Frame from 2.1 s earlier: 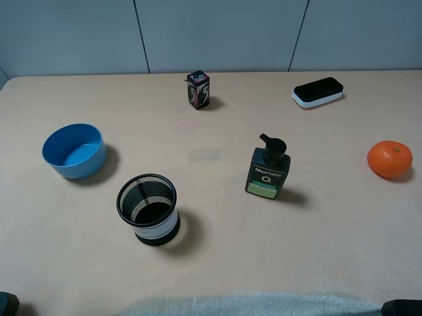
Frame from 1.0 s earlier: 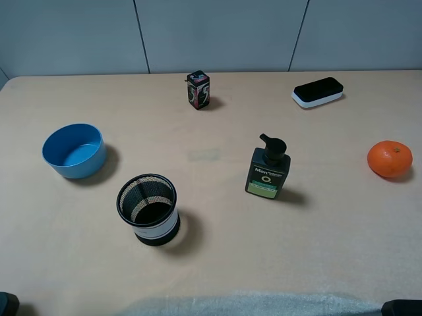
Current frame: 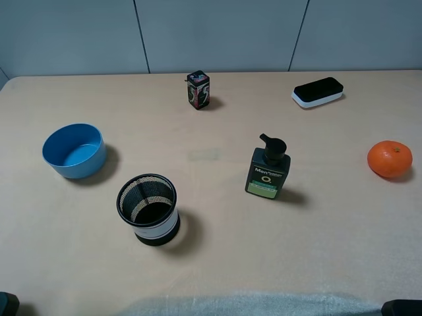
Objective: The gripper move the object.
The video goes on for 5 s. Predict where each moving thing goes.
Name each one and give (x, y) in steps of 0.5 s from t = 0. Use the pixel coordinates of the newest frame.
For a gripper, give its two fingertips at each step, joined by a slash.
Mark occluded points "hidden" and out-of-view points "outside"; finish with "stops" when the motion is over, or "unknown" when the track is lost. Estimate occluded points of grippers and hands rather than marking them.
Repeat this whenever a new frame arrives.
black robot gripper: outside outside outside (12, 116)/(50, 117) (42, 126)/(84, 131) (68, 138)/(107, 146) (80, 145)/(117, 153) (84, 151)/(120, 159) (90, 154)/(116, 161) (101, 157)/(107, 159) (98, 157)/(103, 160)

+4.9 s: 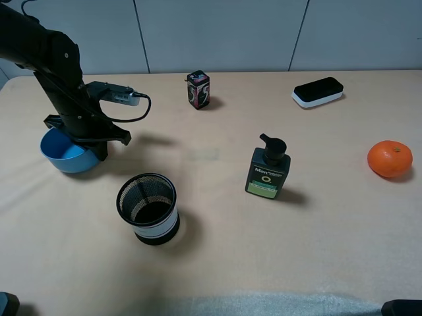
blue plastic bowl: (71, 147) (71, 146) (76, 124) (91, 91) (106, 70) (133, 78) (150, 93) (155, 103) (161, 101) (162, 100) (164, 104)
black robot gripper: (98, 157)/(103, 160) (97, 157)/(102, 160) (102, 137)/(107, 140) (117, 105)/(122, 108) (132, 85)/(137, 87) (156, 94)/(160, 96) (170, 110)/(174, 113) (172, 120)/(176, 123) (178, 117)/(182, 120) stops

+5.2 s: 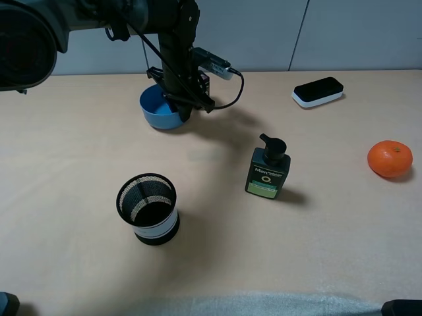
black robot gripper: (177, 118)/(184, 122) (168, 113)/(189, 126) (163, 113)/(190, 129) (157, 100)/(186, 118) (148, 79)/(179, 97) (131, 79)/(165, 98) (106, 90)/(143, 110) outside outside outside outside

